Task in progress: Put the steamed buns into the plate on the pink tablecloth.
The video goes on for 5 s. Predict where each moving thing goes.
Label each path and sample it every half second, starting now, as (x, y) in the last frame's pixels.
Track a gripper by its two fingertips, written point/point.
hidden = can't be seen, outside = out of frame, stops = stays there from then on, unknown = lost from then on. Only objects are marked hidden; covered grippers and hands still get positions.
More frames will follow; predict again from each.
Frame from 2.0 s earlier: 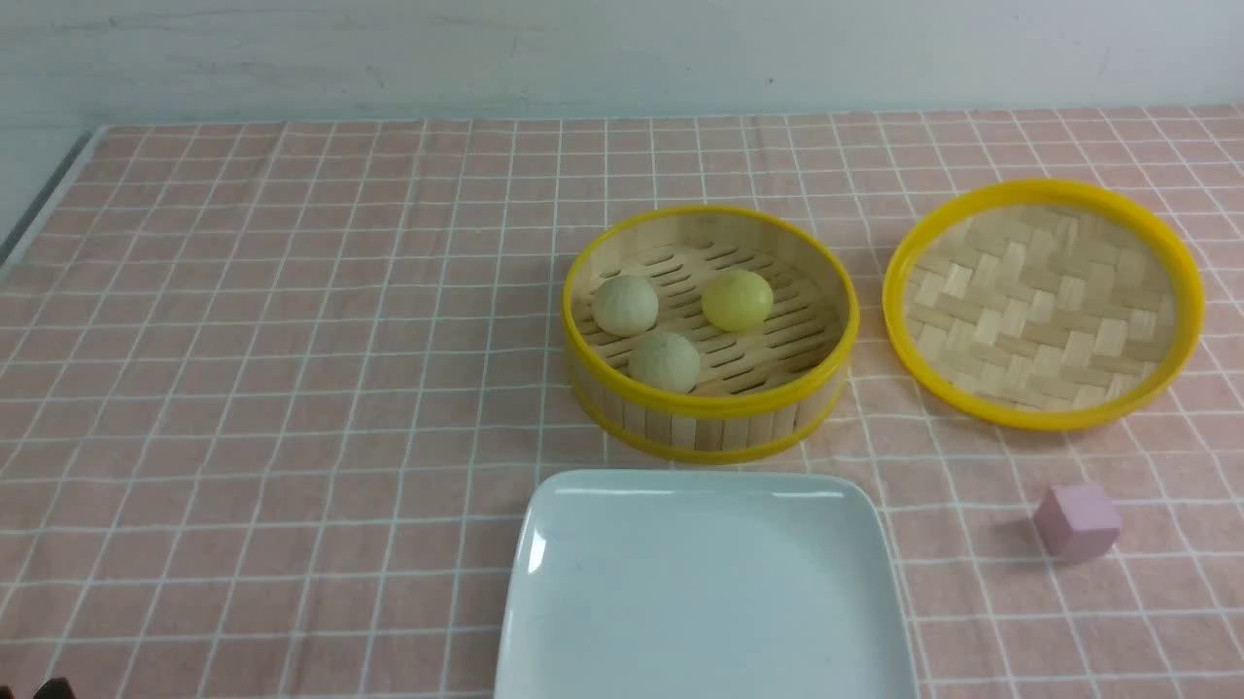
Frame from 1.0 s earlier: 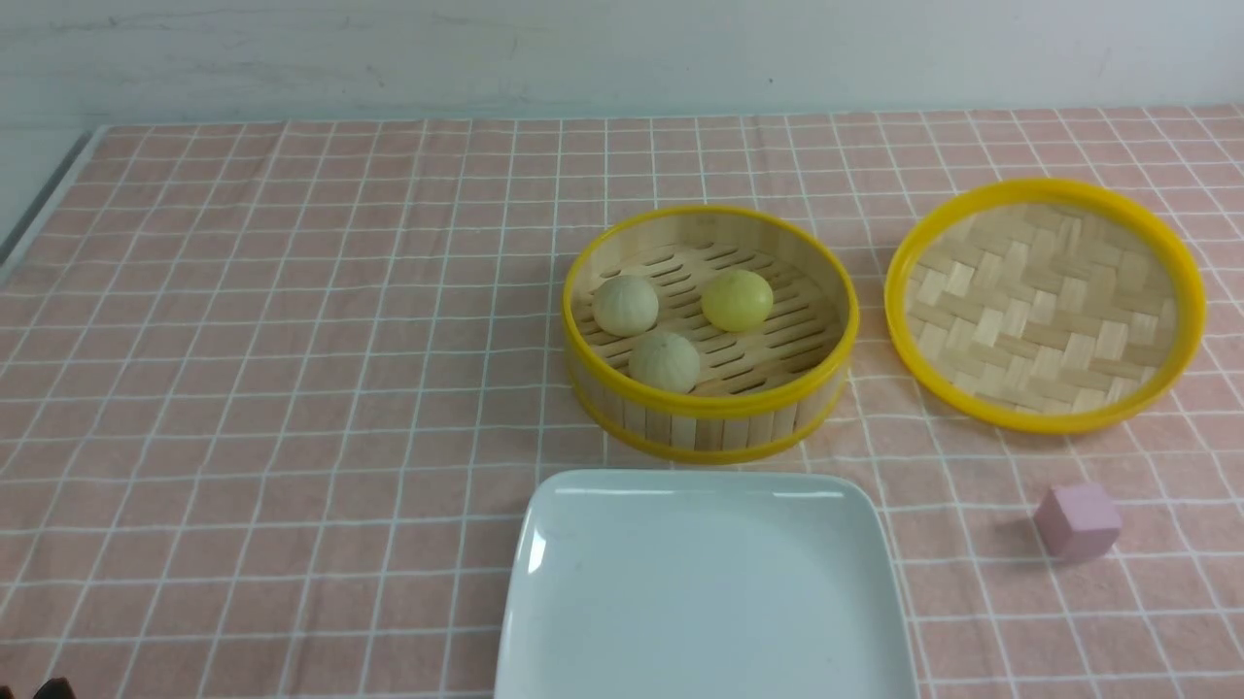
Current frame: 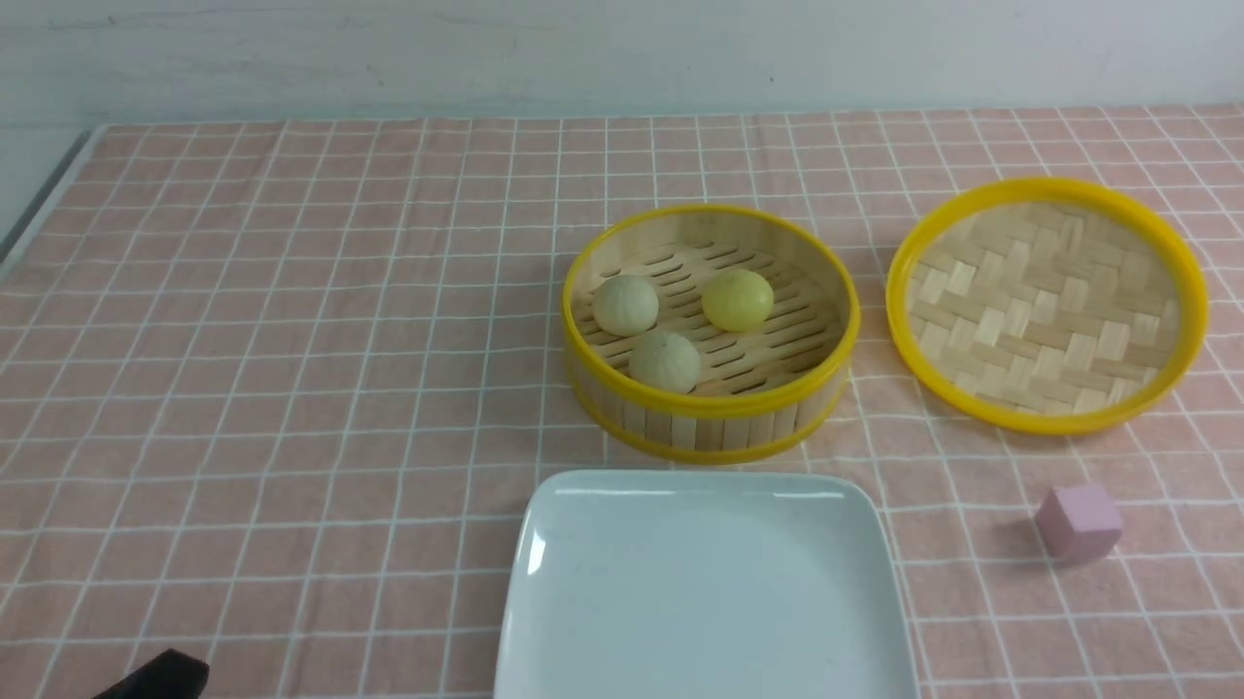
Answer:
yellow steamed bun: (737, 301) (737, 301) (737, 301) (743, 290) (759, 263) (773, 324) (786, 444) (798, 564) (801, 588) stops
robot's left gripper: outside/(175, 669) (179, 635)/(179, 635) (242, 604)/(243, 604) (241, 599)/(248, 595) (240, 596)/(250, 591) (242, 614)/(255, 607) (223, 628)/(238, 621) (205, 556)/(223, 550) (415, 427)/(415, 427) (650, 312)/(688, 315) (642, 357)/(682, 364)
robot's right gripper: outside outside (887, 441)/(891, 440) (733, 264)/(778, 251) (743, 301)/(746, 300) (796, 459)/(799, 458) (789, 588)/(817, 574) (1031, 442)/(1079, 407) outside outside outside

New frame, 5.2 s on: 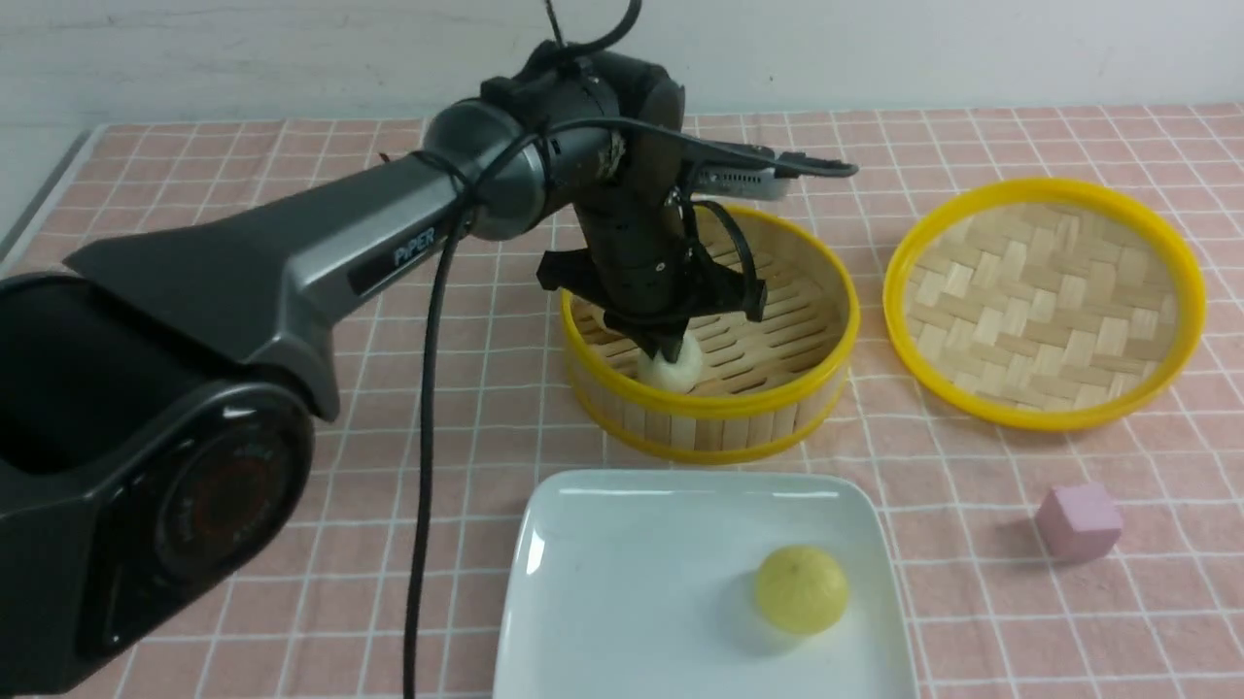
white steamed bun: (669, 363) (618, 134) (635, 274) (652, 414) (669, 553) stops
white steamed bun: hidden (626, 305) (626, 305) (626, 305) (626, 305) (626, 305) (626, 305) (625, 306) (623, 308) (626, 275) (589, 303)
robot's left gripper: (666, 347)/(672, 348) (620, 127)/(626, 128) (673, 507)/(679, 508) (655, 532)/(696, 533) (666, 306)/(693, 304) (666, 250)/(676, 247) (604, 282)/(653, 274) (611, 296)/(638, 294) (605, 293)/(661, 286) (628, 309)/(642, 307) (546, 154)/(552, 153)

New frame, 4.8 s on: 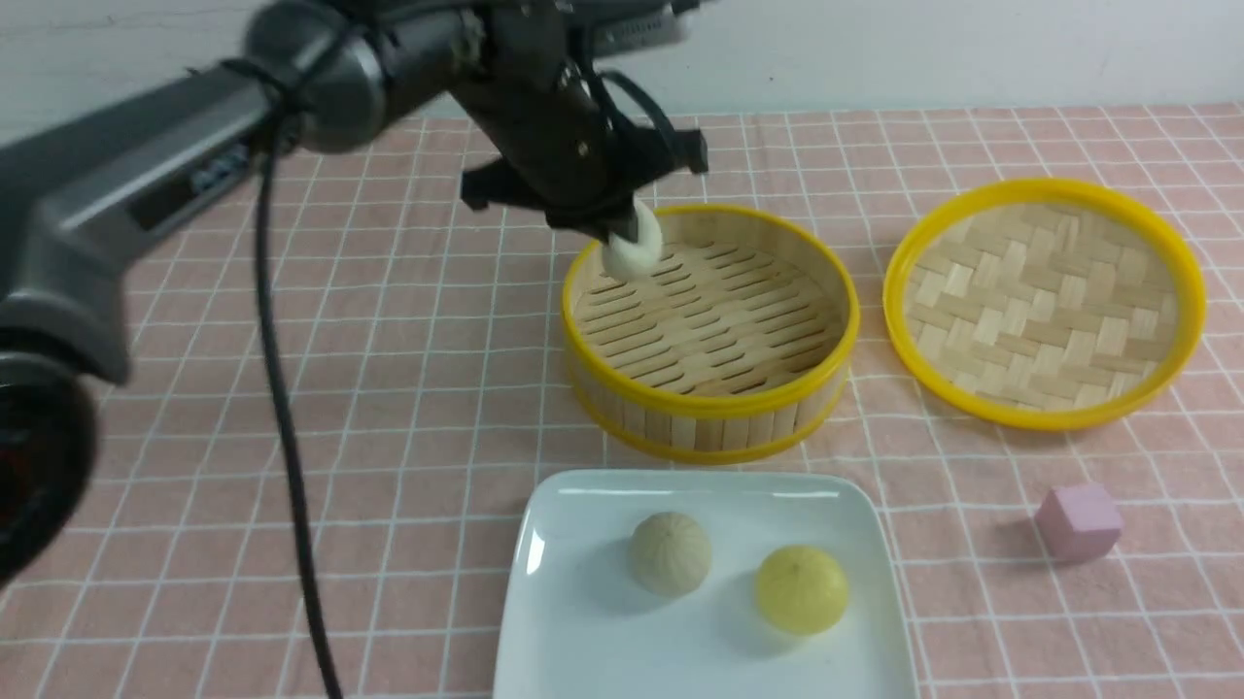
white steamed bun: (630, 241) (527, 396) (566, 627) (618, 654) (661, 637) stops
robot's left gripper: (625, 234)/(629, 234) (526, 371)/(532, 372) (558, 599)/(574, 603) (583, 532)/(660, 540) (568, 370)/(570, 370) (562, 377)/(563, 378) (560, 379)/(562, 380) (571, 369)/(574, 370) (523, 319)/(528, 320) (112, 307)/(119, 308) (270, 448)/(277, 450)

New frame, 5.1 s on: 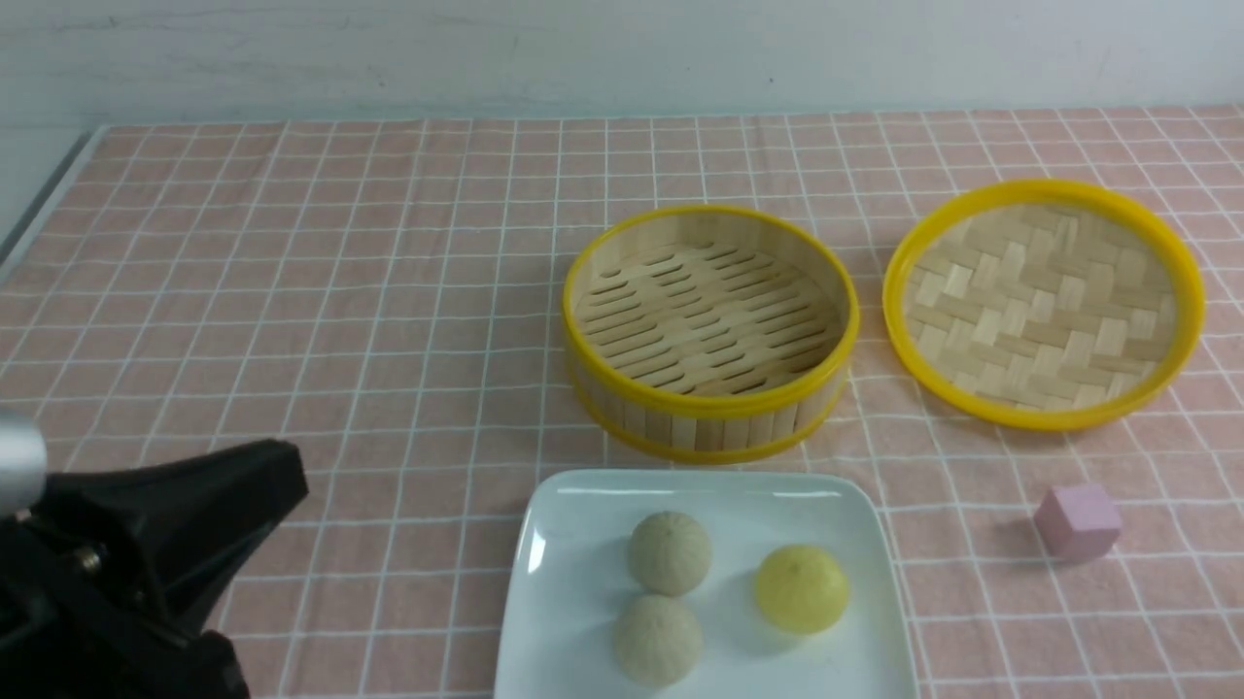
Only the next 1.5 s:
robot's left gripper: (281, 461)/(288, 464) (267, 535)/(277, 538) (68, 664)/(83, 664) outside

